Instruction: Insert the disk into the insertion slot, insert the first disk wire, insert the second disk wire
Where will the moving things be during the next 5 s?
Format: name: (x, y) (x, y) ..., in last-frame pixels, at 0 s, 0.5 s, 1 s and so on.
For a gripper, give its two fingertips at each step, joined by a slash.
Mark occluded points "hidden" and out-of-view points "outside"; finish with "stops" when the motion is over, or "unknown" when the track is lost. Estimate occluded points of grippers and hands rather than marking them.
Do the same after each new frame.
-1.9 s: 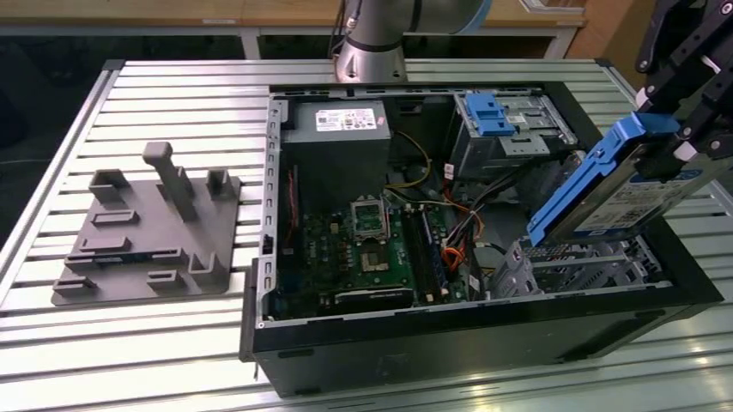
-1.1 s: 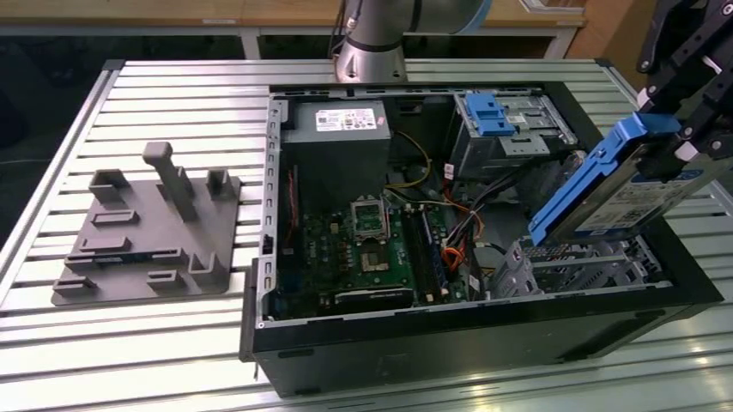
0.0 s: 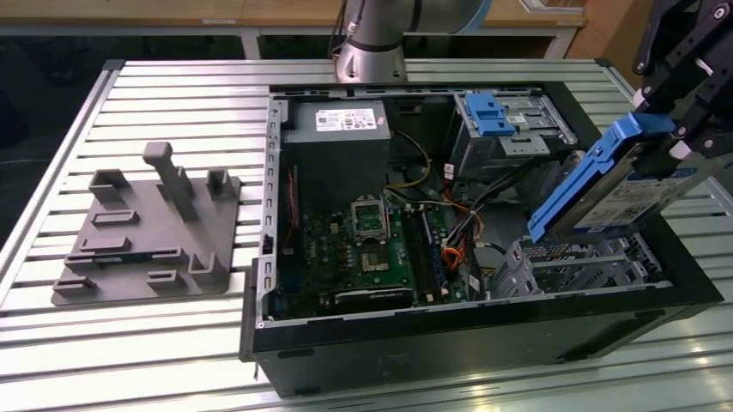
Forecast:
hard disk in blue caddy: (624, 183) (623, 185) (622, 187) (621, 189) (619, 190) (618, 192) (617, 193) stops
gripper: (628, 141)/(646, 166) (628, 144)/(646, 169) (625, 147)/(643, 173) (623, 150)/(640, 175) (621, 151)/(638, 177) (621, 153)/(639, 178) (620, 154)/(638, 179) (619, 155)/(637, 181) stops

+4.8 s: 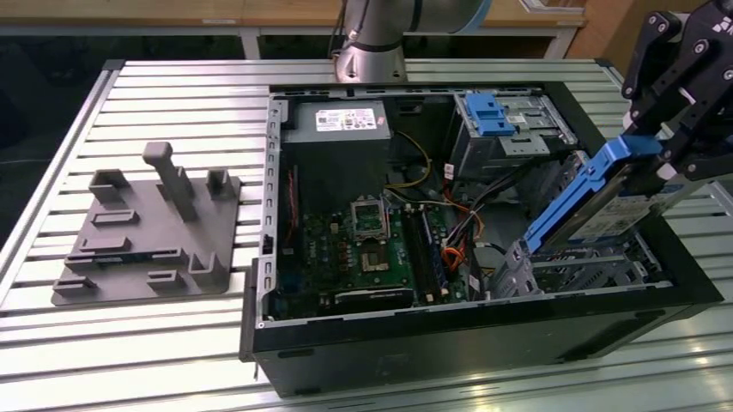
hard disk in blue caddy: (615, 197) (614, 199) (612, 202) (609, 204) (607, 205) (607, 205) (608, 204) (610, 204) (609, 206) (605, 212) (576, 248)
gripper: (618, 159)/(636, 185) (618, 162)/(635, 188) (615, 165)/(632, 191) (613, 169)/(630, 194) (610, 172)/(626, 197) (608, 172)/(625, 197) (608, 170)/(625, 195) (611, 169)/(627, 194) (611, 173)/(627, 198) (607, 179)/(622, 204) (602, 181)/(620, 212)

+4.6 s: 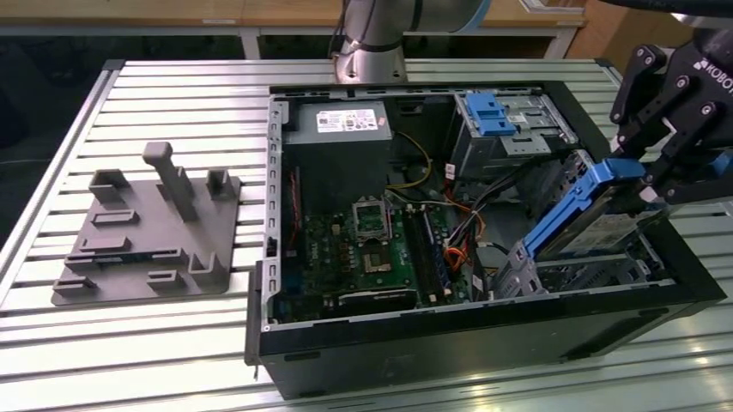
hard disk in blue caddy: (605, 213) (568, 257) (546, 283) stops
gripper: (606, 181)/(621, 206) (600, 181)/(621, 214) (597, 174)/(626, 221) (598, 174)/(627, 221) (598, 174)/(629, 219) (590, 165)/(621, 206) (586, 163)/(617, 201) (588, 168)/(623, 202) stops

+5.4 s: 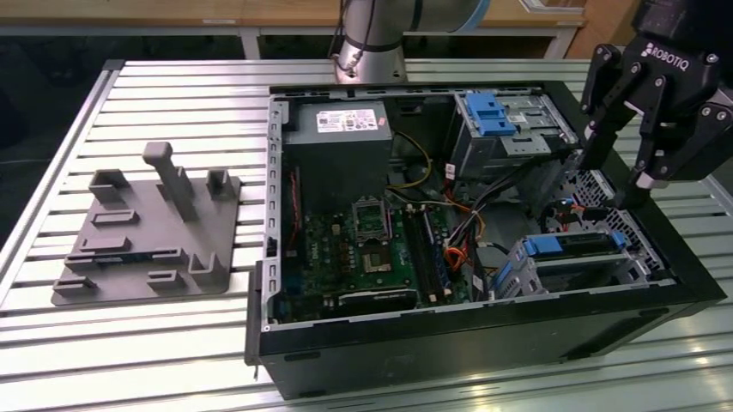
gripper: (588, 170)/(623, 203) (588, 172)/(620, 205) (594, 173)/(628, 205) (598, 175)/(633, 207) (601, 176)/(635, 208) (610, 180)/(645, 211) (610, 179)/(643, 208) (602, 176)/(634, 203) (601, 180)/(633, 207) stops

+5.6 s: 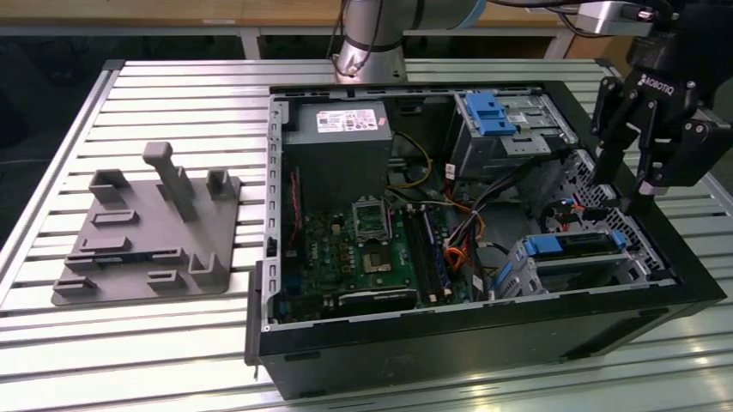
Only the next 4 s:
gripper: (600, 186)/(630, 212) (597, 188)/(627, 215) (600, 191)/(631, 217) (601, 195)/(631, 218) (600, 198)/(627, 220) (597, 198)/(623, 220) (594, 200)/(619, 222) (591, 201)/(615, 224) (593, 207)/(608, 222)

